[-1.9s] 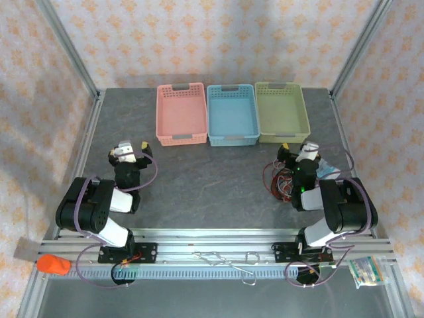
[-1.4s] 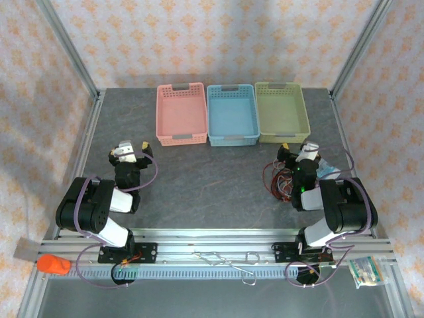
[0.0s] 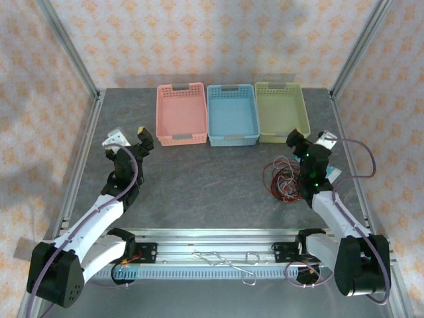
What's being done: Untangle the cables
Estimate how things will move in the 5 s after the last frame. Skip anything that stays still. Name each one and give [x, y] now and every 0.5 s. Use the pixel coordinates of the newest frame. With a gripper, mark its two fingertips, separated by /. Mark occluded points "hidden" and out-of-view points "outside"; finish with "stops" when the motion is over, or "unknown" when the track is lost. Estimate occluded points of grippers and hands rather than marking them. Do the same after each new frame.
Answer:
short black cable: [294, 183] [294, 183] [294, 183] [294, 183] [282, 183] [258, 186] [225, 188] stops
red cable coil: [284, 183] [284, 183] [284, 183] [284, 183] [272, 183] [247, 186] [215, 189] stops
white cable: [284, 177] [284, 177] [284, 177] [284, 177] [271, 178] [247, 181] [215, 184] [210, 185] stops
coiled black cable: [288, 184] [288, 184] [288, 184] [288, 184] [276, 184] [251, 187] [218, 188] [215, 188] stops
robot's left gripper: [117, 142]/[140, 130] [166, 156]/[187, 150] [213, 172]/[234, 175] [226, 169]/[247, 173] [206, 166]/[227, 164] [179, 167]/[199, 160] [165, 172]/[186, 165] [163, 175]/[184, 169] [184, 174]/[206, 173] [196, 179]/[218, 180] [198, 180]/[218, 181]
robot's right gripper: [298, 131]/[318, 143] [298, 148]/[314, 165] [287, 170]/[303, 183] [285, 172]/[301, 184] [274, 173]/[289, 182] [247, 176]/[262, 183] [214, 181]/[227, 187] [209, 169]/[222, 174] [244, 174]/[255, 179] [240, 187]/[248, 190] [238, 188]/[242, 190]

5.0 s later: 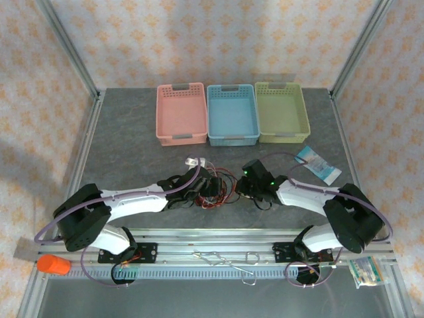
short black cable: [224, 187] [225, 183] [226, 180] [231, 173] [242, 159] [258, 148] [276, 142] [296, 137] [284, 127] [282, 105] [282, 100]
robot's left gripper: [198, 180]/[218, 181] [201, 177]/[223, 179] [206, 178]/[227, 181] [204, 181]/[226, 186] [198, 183]/[221, 186] [195, 183]/[218, 186] [195, 184]/[217, 186] [193, 183]/[216, 186] [201, 157]/[225, 159] [213, 132]/[237, 134] [224, 118]/[247, 120]
robot's right gripper: [238, 188]/[242, 190] [238, 182]/[238, 182] [239, 175]/[239, 175] [243, 165]/[243, 165] [254, 147]/[254, 147] [278, 132]/[278, 132] [308, 126]/[308, 126] [322, 125]/[322, 125] [298, 118]/[298, 118] [305, 81]/[305, 81] [317, 60]/[317, 60]

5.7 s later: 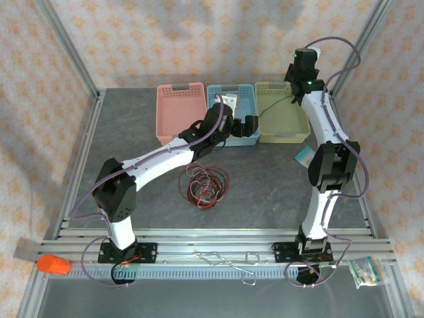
short black cable: [283, 93] [282, 108] [276, 119] stops
robot's left gripper: [230, 114]/[254, 117] [231, 129]/[254, 134] [225, 137]/[247, 142] [217, 139]/[240, 143] [200, 161]/[223, 164] [190, 174]/[209, 174] [181, 174]/[192, 174] [182, 170]/[192, 170] [183, 165]/[193, 166] [186, 164]/[191, 164] [190, 152]/[190, 152]
robot's right gripper: [301, 71]/[301, 71] [302, 90]/[303, 90] [281, 111]/[286, 111] [278, 114]/[285, 115] [265, 147]/[271, 148] [245, 172]/[251, 173] [220, 183]/[224, 184] [220, 174]/[224, 175] [223, 175]/[227, 175] [224, 175]/[227, 175] [233, 168]/[238, 169]

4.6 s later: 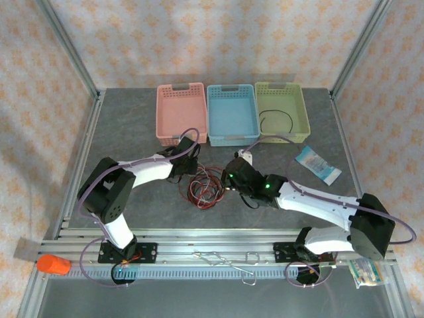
red cable coil: [207, 188] [206, 188] [203, 188] [203, 188] [203, 188] [203, 188] [204, 187] [206, 183] [215, 168] [217, 164] [217, 164]
white cable: [202, 185] [202, 181] [201, 176] [203, 177] [203, 178] [204, 177] [206, 175] [208, 172] [213, 159] [218, 157] [214, 158]
coiled black cable: [207, 187] [207, 187] [203, 187] [203, 187] [203, 187] [204, 187] [204, 187] [206, 184] [213, 170] [216, 165] [215, 165]
robot's left gripper: [188, 163]/[190, 164] [190, 151]/[190, 151] [198, 148]/[198, 149] [205, 153]/[205, 153] [205, 153]/[205, 153] [202, 156]/[202, 156] [198, 155]/[209, 160] [196, 151]/[207, 154] [194, 137]/[206, 138] [187, 144]/[200, 144] [183, 150]/[195, 151]
robot's right gripper: [225, 174]/[228, 174] [235, 163]/[242, 165] [228, 155]/[242, 152] [213, 159]/[222, 153] [205, 157]/[211, 154] [210, 153]/[210, 153] [212, 151]/[212, 151] [214, 149]/[214, 149] [225, 142]/[225, 142] [244, 130]/[244, 130] [248, 128]/[248, 128]

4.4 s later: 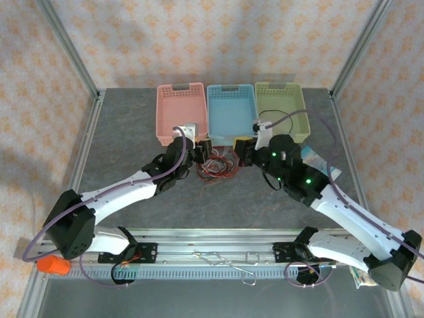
red cable coil: [217, 164] [217, 164] [217, 164] [217, 164] [217, 164] [219, 167] [226, 174] [229, 180] stops
white cable: [219, 157] [214, 158] [210, 158] [207, 159] [207, 160] [208, 162] [213, 171] [217, 180] [220, 180] [221, 177] [222, 174]
coiled black cable: [216, 165] [216, 165] [215, 165] [215, 165] [215, 165] [218, 167] [225, 176] [228, 181] stops
robot's left gripper: [195, 139]/[207, 140] [184, 152]/[196, 153] [179, 156]/[190, 156] [170, 161]/[179, 159] [167, 162]/[175, 159] [166, 164]/[174, 162] [177, 174]/[186, 173] [189, 166]/[198, 166] [204, 167]/[215, 169] [210, 169]/[211, 169] [206, 141]/[206, 141]
robot's right gripper: [236, 139]/[236, 139] [254, 123]/[254, 123] [224, 157]/[227, 157] [206, 165]/[210, 165] [198, 157]/[204, 158] [205, 163]/[205, 163] [218, 181]/[218, 181] [220, 182]/[225, 180] [236, 172]/[242, 172] [243, 169]/[250, 170] [241, 156]/[260, 160]

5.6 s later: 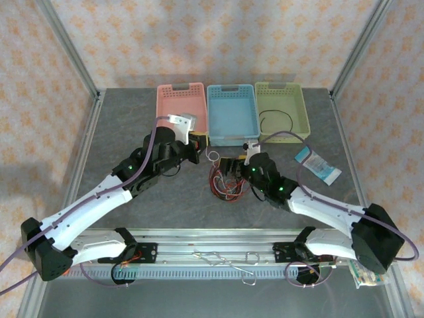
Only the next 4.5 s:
red cable coil: [229, 180] [229, 180] [229, 180] [229, 180] [228, 166] [230, 163] [232, 171] stops
white cable: [222, 174] [222, 175] [222, 175] [222, 171] [223, 154] [230, 140] [233, 124] [237, 139] [235, 158] [231, 163]
coiled black cable: [228, 181] [228, 181] [228, 181] [228, 180] [227, 165] [228, 168] [231, 182] stops
robot's left gripper: [206, 135]/[206, 135] [206, 139]/[206, 139] [206, 139]/[207, 139] [203, 142]/[204, 142] [187, 152]/[202, 156] [199, 153]/[215, 158] [208, 151]/[223, 158] [186, 137]/[200, 141] [185, 134]/[197, 142] [205, 133]/[214, 142]
robot's right gripper: [223, 159]/[239, 157] [217, 160]/[228, 158] [211, 158]/[221, 156] [213, 153]/[213, 153] [228, 131]/[228, 131] [240, 108]/[240, 108] [247, 92]/[247, 92] [251, 94]/[251, 94] [241, 131]/[241, 131] [234, 139]/[234, 139]

